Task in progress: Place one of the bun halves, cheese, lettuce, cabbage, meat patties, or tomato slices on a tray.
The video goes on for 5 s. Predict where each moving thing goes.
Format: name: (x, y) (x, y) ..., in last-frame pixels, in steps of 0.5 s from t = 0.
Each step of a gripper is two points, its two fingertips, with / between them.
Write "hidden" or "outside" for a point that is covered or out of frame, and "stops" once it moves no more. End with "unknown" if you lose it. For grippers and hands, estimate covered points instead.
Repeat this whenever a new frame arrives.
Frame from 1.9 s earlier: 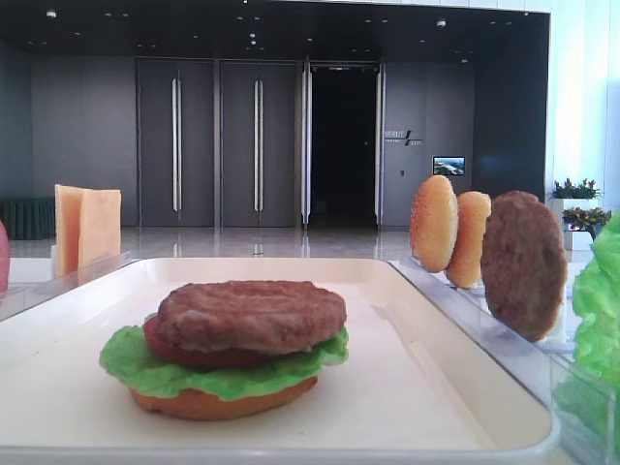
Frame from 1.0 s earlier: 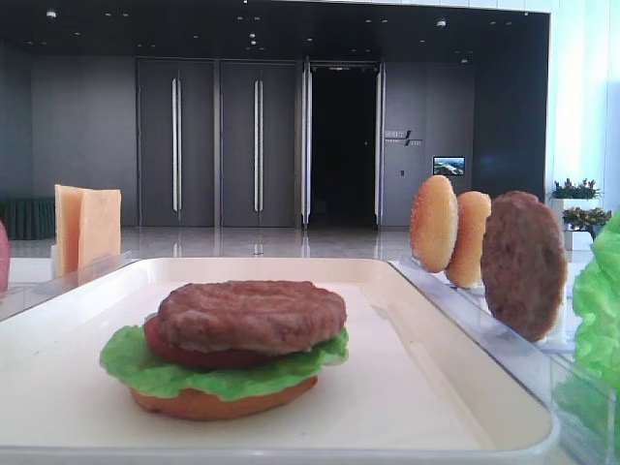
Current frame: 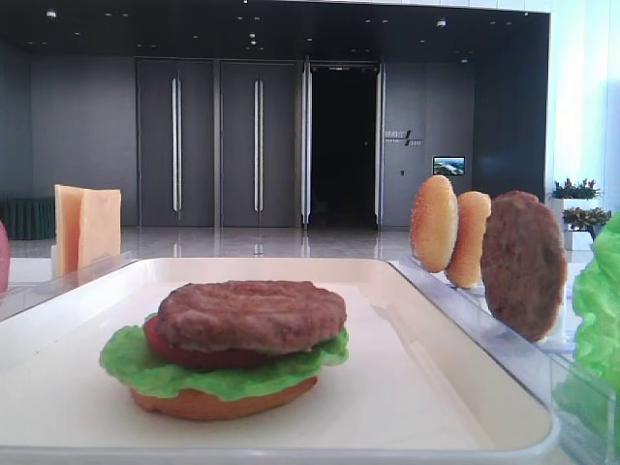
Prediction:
robot's left gripper: outside outside outside outside outside outside outside outside/(29, 123) (57, 129)/(126, 127) (84, 153)/(153, 146) (86, 183)/(153, 178)

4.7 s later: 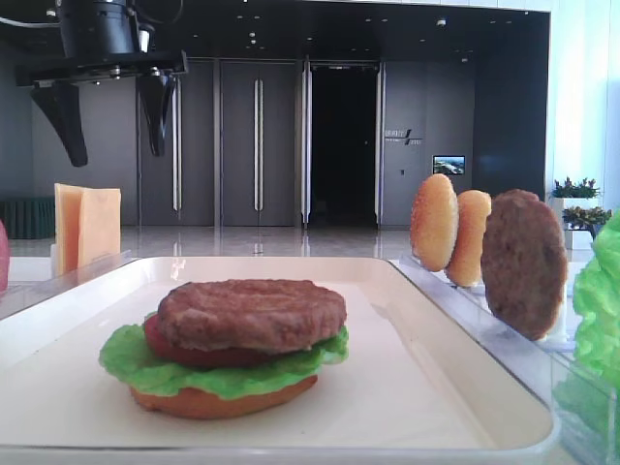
yellow cheese slice: (99, 232) (99, 232) (99, 232) (99, 232) (99, 232) (99, 232) (102, 223) (109, 198) (116, 173) (101, 97) (73, 57)
robot's left gripper: (85, 164)/(153, 158) (86, 188)/(153, 183) (95, 186)/(160, 180) (91, 206)/(157, 201) (83, 205)/(149, 203) (90, 214)/(139, 213) (93, 213)/(121, 213) (100, 213)/(102, 213) (113, 158)/(116, 158) (112, 76)/(115, 76) (27, 14)/(30, 14)

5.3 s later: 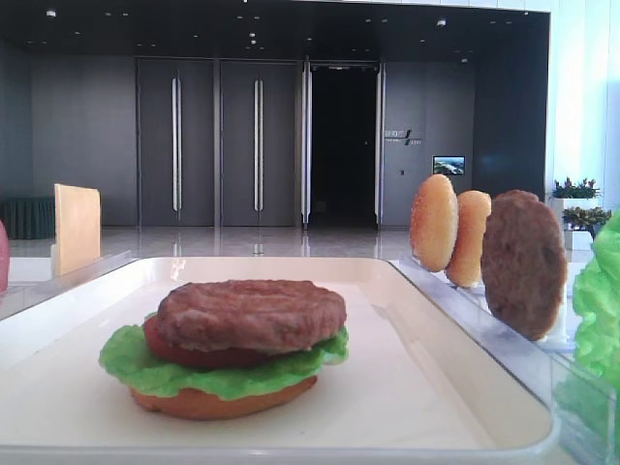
yellow cheese slice: hidden hidden hidden (59, 110) (108, 72) (148, 93) (201, 146) (204, 163) (193, 198) (189, 208) (193, 199)
robot's left gripper: outside outside outside outside (68, 46)/(71, 42) (109, 84)/(111, 79) (182, 129)/(184, 125) (168, 155)/(170, 150) (166, 163)/(167, 158) (162, 177)/(164, 172) (165, 168)/(166, 163)

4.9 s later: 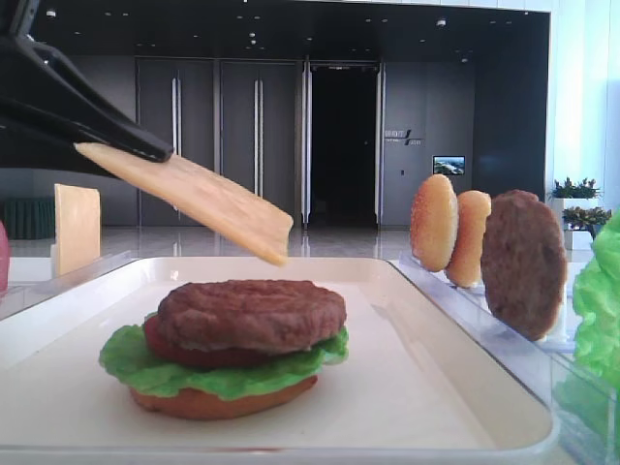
yellow cheese slice: (193, 199) (192, 199) (201, 232) (204, 236) (209, 236) (214, 228) (215, 229) (216, 231) (215, 232) (214, 233) (230, 220)
robot's left gripper: (164, 168)/(166, 164) (165, 168)/(166, 163) (170, 192)/(172, 187) (176, 209)/(178, 204) (179, 202)/(181, 197) (189, 189)/(191, 184) (194, 183)/(196, 178) (189, 197)/(191, 192) (188, 200)/(190, 195) (186, 206)/(188, 201) (194, 192)/(197, 185)

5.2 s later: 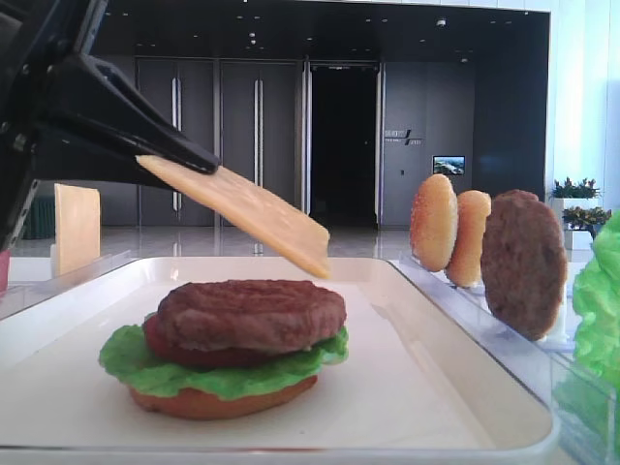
yellow cheese slice: (240, 212) (250, 234) (275, 239) (275, 249) (282, 276) (281, 262) (266, 248) (251, 233) (240, 246) (230, 263) (221, 280)
robot's left gripper: (212, 181)/(215, 174) (219, 197)/(222, 190) (247, 199)/(251, 193) (247, 206)/(251, 199) (250, 243)/(254, 236) (240, 206)/(243, 199) (226, 194)/(229, 187) (221, 201)/(224, 194) (213, 220)/(217, 213) (201, 242)/(228, 192) (177, 282)/(236, 177)

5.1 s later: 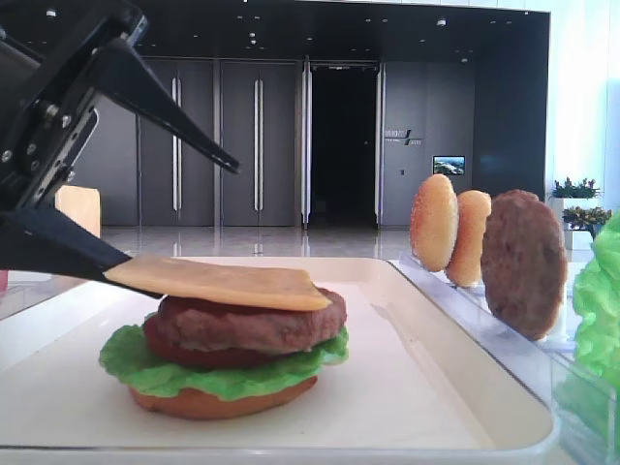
robot's left gripper: (176, 283)/(237, 176) (167, 294)/(234, 184) (148, 312)/(223, 200) (85, 311)/(179, 215) (82, 168)/(162, 106) (56, 74)/(123, 49) outside outside outside outside outside

